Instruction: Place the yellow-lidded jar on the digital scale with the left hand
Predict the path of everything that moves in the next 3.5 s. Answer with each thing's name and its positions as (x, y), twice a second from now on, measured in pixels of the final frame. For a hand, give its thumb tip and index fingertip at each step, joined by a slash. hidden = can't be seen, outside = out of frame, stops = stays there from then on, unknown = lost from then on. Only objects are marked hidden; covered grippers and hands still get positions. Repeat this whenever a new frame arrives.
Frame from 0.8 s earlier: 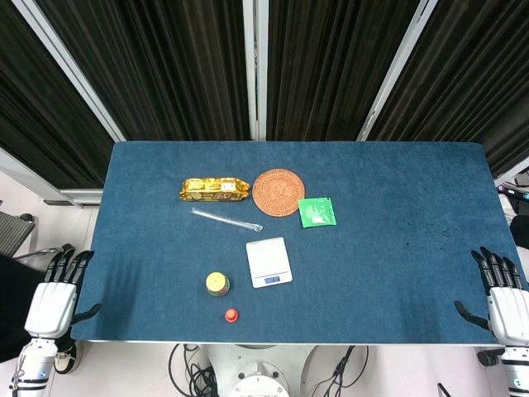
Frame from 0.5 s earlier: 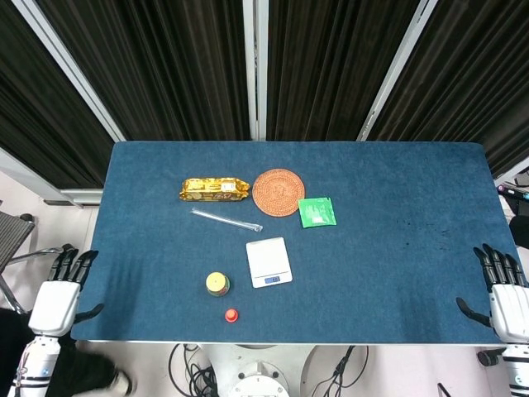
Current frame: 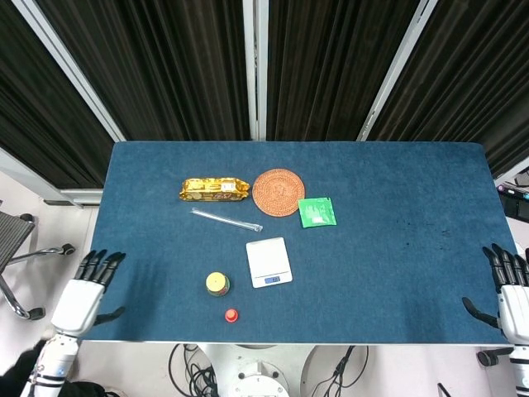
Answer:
yellow-lidded jar: (217, 284) (217, 284) (217, 284) (217, 284) (222, 281) (248, 267) (271, 258) (278, 251)
left robot hand: (124, 309)/(126, 254) (171, 314)/(186, 263) (190, 310)/(208, 264) (206, 305)/(225, 266) (216, 295)/(230, 266) (242, 280)/(257, 251) (264, 272)/(281, 241) (243, 266)/(270, 224)
right robot hand: (463, 299)/(483, 247) (467, 297)/(488, 246) (470, 300)/(491, 248) (473, 302)/(494, 251) (474, 302)/(496, 251) (471, 303)/(491, 252) stops

